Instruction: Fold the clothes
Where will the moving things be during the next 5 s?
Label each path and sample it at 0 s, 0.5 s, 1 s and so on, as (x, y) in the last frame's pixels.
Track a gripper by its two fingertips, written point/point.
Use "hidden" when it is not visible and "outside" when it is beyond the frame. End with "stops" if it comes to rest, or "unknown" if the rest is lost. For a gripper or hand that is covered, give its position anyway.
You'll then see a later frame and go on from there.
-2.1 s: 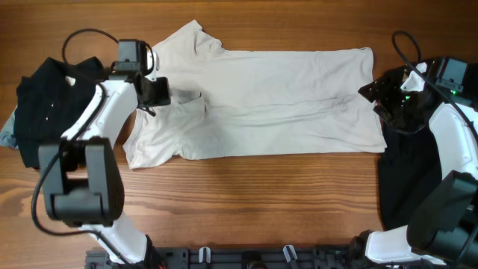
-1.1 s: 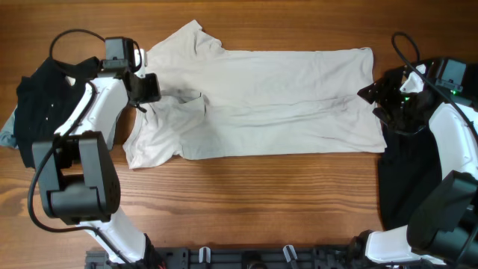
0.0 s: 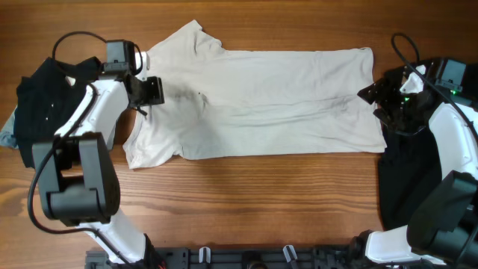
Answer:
white t-shirt: (248, 102) (242, 102) (236, 103) (233, 104) (232, 106) (232, 108) (232, 110) stops
folded black polo shirt: (58, 112) (55, 111) (51, 110) stops
robot's left gripper: (143, 97)/(162, 95) (147, 149)/(152, 147) (124, 150)/(124, 150) (121, 150)/(121, 150) (116, 153)/(116, 153) (115, 154)/(115, 153) (111, 156)/(113, 153) (159, 124)/(161, 123) (160, 107)/(160, 107) (142, 83)/(154, 79) (144, 61)/(162, 57)
robot's right gripper: (359, 94)/(374, 111) (362, 109)/(381, 128) (363, 121)/(385, 141) (352, 153)/(357, 158) (357, 153)/(374, 168) (350, 157)/(350, 157) (363, 155)/(376, 166) (335, 122)/(340, 125) (351, 138)/(352, 139) (362, 89)/(373, 97) (349, 82)/(366, 92)

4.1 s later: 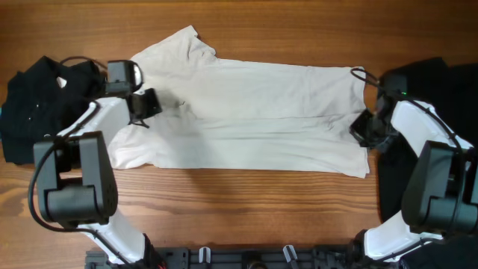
white t-shirt: (233, 113) (232, 113) (231, 113) (230, 113) (231, 113) (234, 118) (236, 132) stops
robot's left gripper: (151, 107)/(151, 107) (142, 64)/(155, 60) (148, 84)/(162, 80) (122, 138)/(131, 132) (126, 170)/(143, 157) (138, 175)/(138, 174) (118, 185)/(126, 177) (142, 84)/(157, 78) (175, 46)/(194, 45) (182, 55)/(182, 55) (167, 58)/(167, 58)
robot's right gripper: (361, 142)/(362, 143) (362, 80)/(374, 88) (349, 102)/(367, 115) (341, 155)/(358, 171) (343, 161)/(344, 162) (347, 171)/(348, 172) (356, 162)/(375, 179) (363, 103)/(377, 116) (362, 103)/(377, 116) (363, 102)/(378, 114) (376, 79)/(392, 88)

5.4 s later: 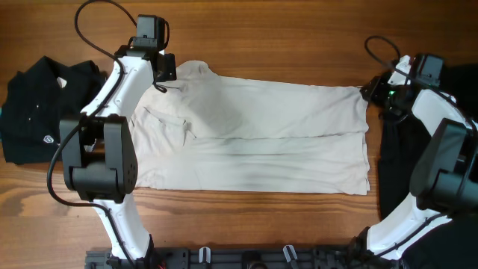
white t-shirt: (235, 134) (235, 134) (236, 135) (236, 136) (236, 136) (236, 136) (236, 136) (237, 136) (238, 138) (239, 151) (239, 155)
robot's left gripper: (159, 72)/(159, 72) (152, 72)/(152, 72) (147, 76)/(147, 76) (139, 82)/(158, 81) (173, 83)/(180, 82) (172, 75)/(172, 75) (168, 74)/(168, 74) (167, 74)/(168, 74) (159, 82)/(159, 82) (158, 125)/(158, 125) (150, 154)/(151, 153)
robot's right gripper: (361, 91)/(372, 97) (360, 96)/(361, 96) (369, 89)/(369, 89) (362, 83)/(381, 92) (362, 82)/(382, 92) (365, 74)/(385, 83) (361, 86)/(376, 93) (357, 91)/(358, 91) (369, 95)/(370, 95) (373, 141)/(373, 141) (378, 150)/(379, 151)

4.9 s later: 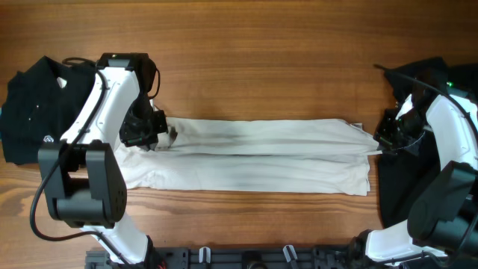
robot's left gripper: (152, 152)/(152, 152) (141, 142)/(151, 139) (179, 152)/(191, 150) (189, 158)/(189, 158) (196, 165)/(199, 164) (157, 153)/(164, 150) (151, 150)/(159, 147) (149, 162)/(150, 162) (132, 174)/(137, 172) (129, 142)/(142, 136) (130, 138)/(138, 134)
robot's right gripper: (378, 148)/(379, 149) (366, 140)/(382, 149) (357, 112)/(374, 121) (357, 112)/(373, 121) (358, 109)/(374, 118) (358, 108)/(375, 117) (358, 107)/(375, 116) (358, 107)/(375, 116) (359, 107)/(375, 115) stops

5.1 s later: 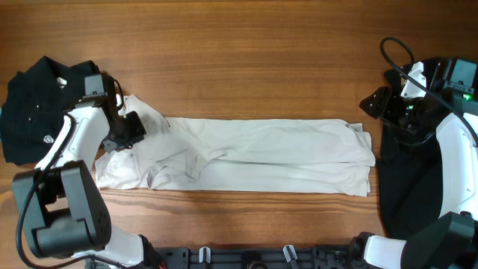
white t-shirt: (235, 153) (235, 153) (235, 153) (235, 153) (234, 155) (231, 158) (230, 158) stops
robot's left gripper: (133, 143)/(141, 139) (127, 155)/(127, 155) (123, 156)/(135, 150) (132, 147)/(138, 144) (134, 149)/(134, 149) (123, 163)/(123, 163) (124, 160)/(124, 160) (124, 160)/(124, 160) (124, 163)/(125, 163) (120, 170)/(122, 168) (110, 140)/(120, 133)
robot's right gripper: (361, 104)/(378, 114) (367, 105)/(385, 116) (370, 106)/(388, 117) (369, 106)/(388, 117) (369, 106)/(388, 117) (371, 98)/(389, 109) (342, 116)/(355, 121) (352, 129)/(353, 130) (372, 126)/(373, 126) (373, 125)/(374, 126) (361, 115)/(375, 128)

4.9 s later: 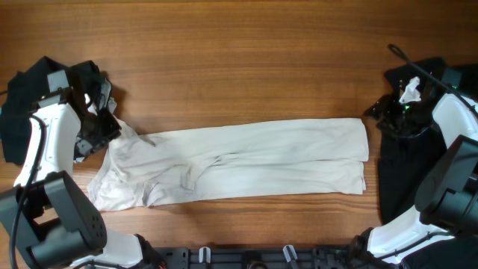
white t-shirt: (228, 161) (229, 162) (233, 162) (238, 161) (240, 161) (240, 161) (241, 161) (241, 161) (238, 159) (235, 159) (227, 158)
robot's left gripper: (108, 144)/(118, 137) (125, 145)/(125, 145) (124, 143)/(124, 143) (128, 139)/(138, 132) (127, 133)/(134, 128) (133, 134)/(133, 134) (124, 129)/(132, 124) (142, 131)/(142, 131) (122, 133)/(130, 128) (158, 123)/(158, 123) (123, 148)/(123, 148)
robot's right gripper: (364, 114)/(377, 125) (350, 116)/(364, 125) (375, 122)/(375, 122) (375, 122)/(375, 123) (375, 123)/(375, 123) (375, 122)/(375, 123) (375, 122)/(375, 123) (375, 122)/(375, 123) (373, 119)/(376, 122) (383, 90)/(397, 102) (366, 115)/(382, 127)

